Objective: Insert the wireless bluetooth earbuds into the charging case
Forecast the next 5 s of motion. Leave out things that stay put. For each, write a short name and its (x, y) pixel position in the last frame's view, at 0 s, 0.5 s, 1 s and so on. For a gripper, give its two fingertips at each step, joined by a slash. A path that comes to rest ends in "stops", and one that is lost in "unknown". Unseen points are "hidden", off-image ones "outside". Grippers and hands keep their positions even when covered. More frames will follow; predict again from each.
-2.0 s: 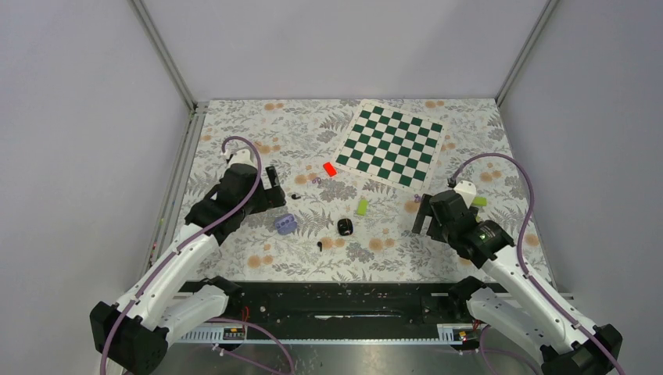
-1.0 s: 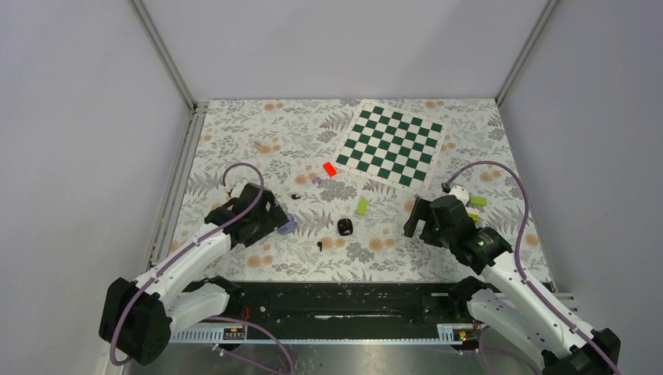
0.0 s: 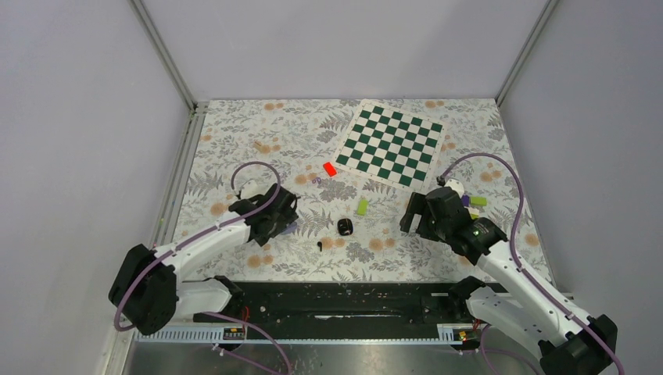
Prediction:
robot's left gripper: (269, 234)/(289, 217) (270, 241)/(283, 224) (277, 241)/(284, 229) (276, 226)/(288, 217) (289, 219)/(305, 217) (269, 235)/(290, 219) (268, 231)/(292, 215) (271, 232)/(293, 214) (272, 227)/(292, 208) (273, 227)/(289, 212) (275, 228)/(289, 214)

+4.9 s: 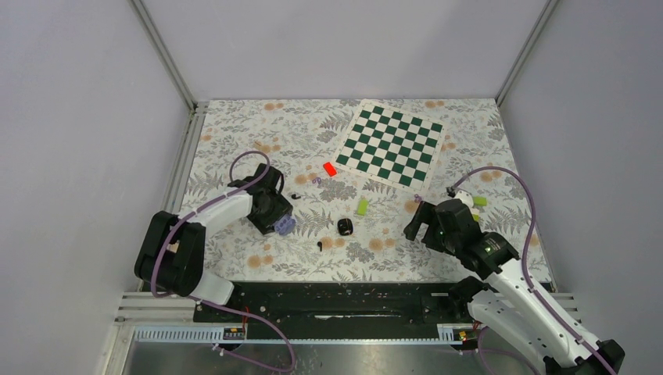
purple charging case: (284, 225) (300, 211) (312, 202) (316, 200) (317, 199) (317, 198) (317, 198) (316, 198) (321, 204) (359, 217) (400, 230)
robot's left gripper: (274, 228)/(288, 215) (292, 216)/(305, 200) (306, 207)/(317, 190) (310, 206)/(321, 188) (311, 205)/(322, 187) (312, 205)/(322, 187) (312, 204)/(322, 186) (311, 205)/(322, 184) (293, 198)/(306, 170) (273, 195)/(299, 182) (301, 172)/(319, 169)
robot's right gripper: (405, 230)/(433, 240) (355, 212)/(374, 221) (336, 206)/(345, 206) (327, 206)/(333, 203) (322, 210)/(329, 205) (315, 207)/(321, 201) (317, 203)/(321, 200) (317, 202)/(319, 201) (321, 207)/(323, 207) (359, 221)/(364, 222) (398, 235)/(405, 235)

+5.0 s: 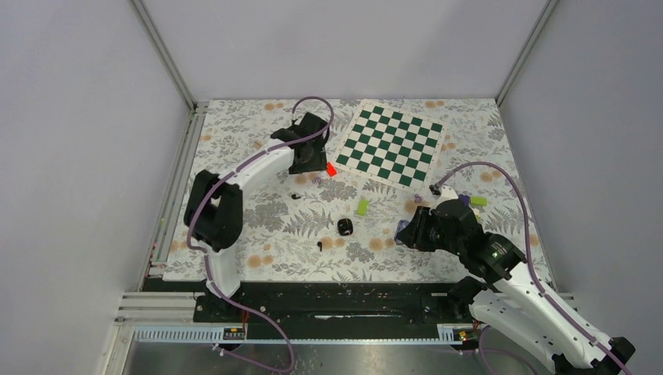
purple earbud: (317, 180) (317, 180) (317, 180) (317, 180) (315, 187) (314, 192) (313, 196) (313, 195) (313, 195) (317, 191) (322, 188)
robot's left gripper: (302, 171)/(320, 169) (310, 174)/(322, 174) (312, 179)/(319, 178) (314, 179)/(318, 179) (312, 187)/(318, 188) (315, 202)/(331, 202) (301, 203)/(311, 199) (306, 204)/(312, 201) (305, 199)/(311, 196) (311, 194)/(317, 192) (312, 195)/(319, 192)

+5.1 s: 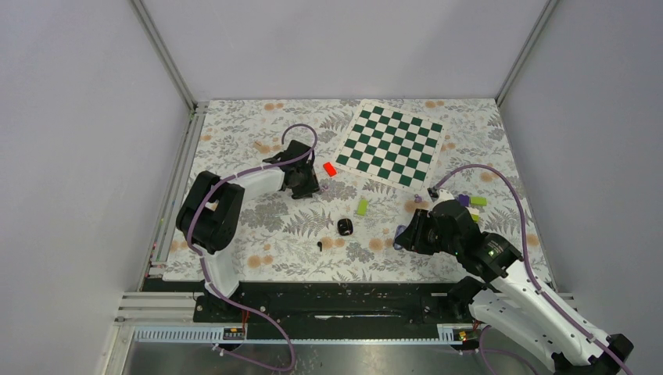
purple earbud: (322, 187) (323, 187) (323, 187) (322, 187) (322, 190) (325, 208) (333, 223) (333, 222) (333, 222) hidden (329, 218)
robot's left gripper: (312, 195)/(320, 192) (317, 180)/(325, 179) (314, 189)/(322, 188) (318, 189)/(324, 188) (320, 188)/(323, 188) (321, 216)/(325, 215) (320, 223)/(334, 219) (318, 215)/(332, 214) (321, 226)/(334, 225) (326, 221)/(338, 220) (329, 215)/(336, 215)

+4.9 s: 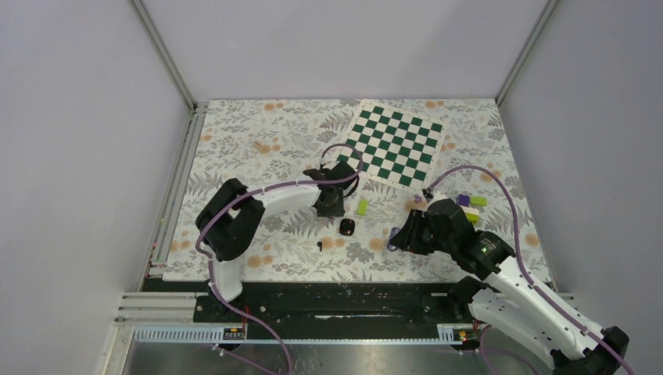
purple charging case: (395, 238) (395, 239) (395, 239) (395, 239) (395, 239) (395, 239) (395, 239) (390, 238) (363, 228) (352, 220) (349, 221)
purple earbud: (329, 218) (328, 219) (328, 219) (330, 218) (331, 217) (332, 216) (332, 214) (329, 210) (324, 205) (322, 204) (330, 210)
robot's left gripper: (329, 215)/(336, 215) (327, 215)/(342, 215) (314, 217)/(322, 216) (321, 219)/(328, 218) (327, 219)/(333, 218) (331, 216)/(333, 216) (330, 213)/(330, 213) (324, 208)/(324, 208) (319, 202)/(320, 202) (316, 203)/(317, 203) (327, 213)/(328, 213)
robot's right gripper: (392, 241)/(398, 242) (392, 241)/(399, 243) (392, 242)/(399, 243) (392, 242)/(399, 243) (391, 241)/(398, 242) (391, 242)/(398, 243) (391, 242)/(398, 243) (391, 241)/(398, 242) (361, 231)/(367, 231) (352, 225)/(356, 223) (349, 227)/(353, 226)

